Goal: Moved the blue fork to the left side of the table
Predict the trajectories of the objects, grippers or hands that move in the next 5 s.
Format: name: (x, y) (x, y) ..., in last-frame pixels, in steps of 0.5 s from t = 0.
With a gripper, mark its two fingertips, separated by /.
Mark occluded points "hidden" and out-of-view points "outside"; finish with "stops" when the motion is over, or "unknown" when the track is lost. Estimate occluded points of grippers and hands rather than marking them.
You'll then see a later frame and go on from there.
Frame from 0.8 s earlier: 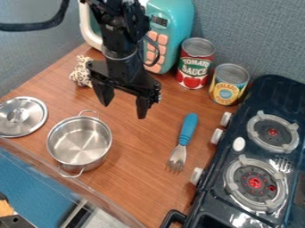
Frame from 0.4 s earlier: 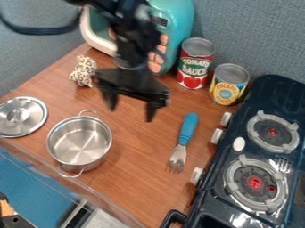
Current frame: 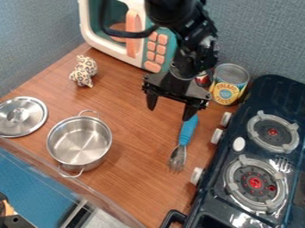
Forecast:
blue-handled fork: (183, 143) (183, 143) (183, 143) (182, 145) (169, 116) (122, 66) (85, 37) (64, 37) (43, 37) (67, 45) (91, 54)
leopard plush toy: (83, 71) (83, 71) (83, 71) (83, 71) (83, 71) (83, 71) (83, 71) (83, 71) (83, 71) (98, 80) (112, 89)
black robot gripper: (151, 110)/(185, 120) (162, 120)/(195, 129) (169, 130)/(200, 139) (175, 134)/(193, 139) (162, 106)/(178, 108) (109, 59)/(127, 57) (70, 31)/(87, 26) (50, 33)/(64, 27) (31, 35)/(42, 27) (55, 44)/(66, 36) (80, 53)/(91, 45)

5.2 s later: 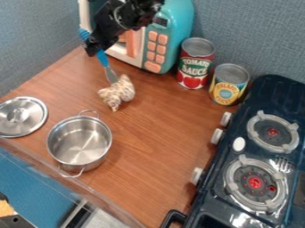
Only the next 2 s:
blue-handled fork: (101, 58) (119, 72) (137, 86) (149, 94) (142, 84)
leopard plush toy: (118, 93) (126, 103) (134, 112) (140, 118) (137, 114)
black robot gripper: (90, 56)/(101, 49) (108, 69)/(119, 62) (125, 81)/(138, 75) (137, 88)/(151, 82) (129, 76)/(144, 71)

